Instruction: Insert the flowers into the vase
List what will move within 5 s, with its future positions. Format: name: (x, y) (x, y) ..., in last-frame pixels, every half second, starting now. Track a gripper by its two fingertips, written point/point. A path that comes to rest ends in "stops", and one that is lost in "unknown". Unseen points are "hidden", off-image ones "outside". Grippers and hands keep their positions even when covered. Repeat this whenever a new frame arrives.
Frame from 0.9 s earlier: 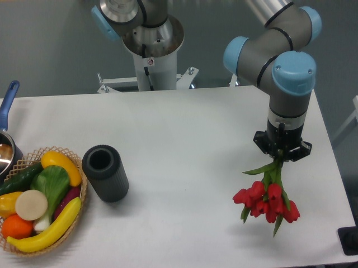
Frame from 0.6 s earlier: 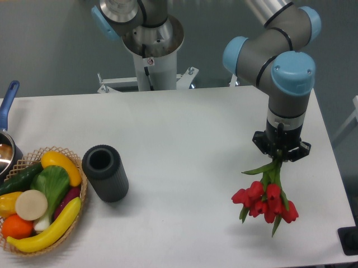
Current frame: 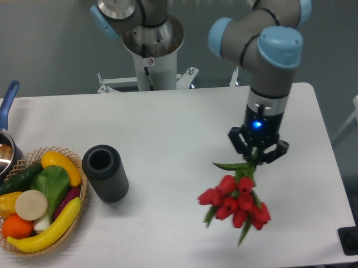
bouquet of red tulips: (237, 197) (164, 187) (107, 154) (93, 124) (81, 116) (77, 123) (80, 137) (74, 156) (80, 161) stops
gripper: (253, 168)/(249, 166) (182, 176)/(174, 171) (125, 165)/(117, 157) (104, 148)/(98, 139) (89, 137)/(84, 128) (90, 145)/(85, 137) (94, 154)/(90, 146) (97, 166)/(90, 151) (100, 168)/(91, 150) (116, 159)/(98, 131) (206, 141)/(174, 119)

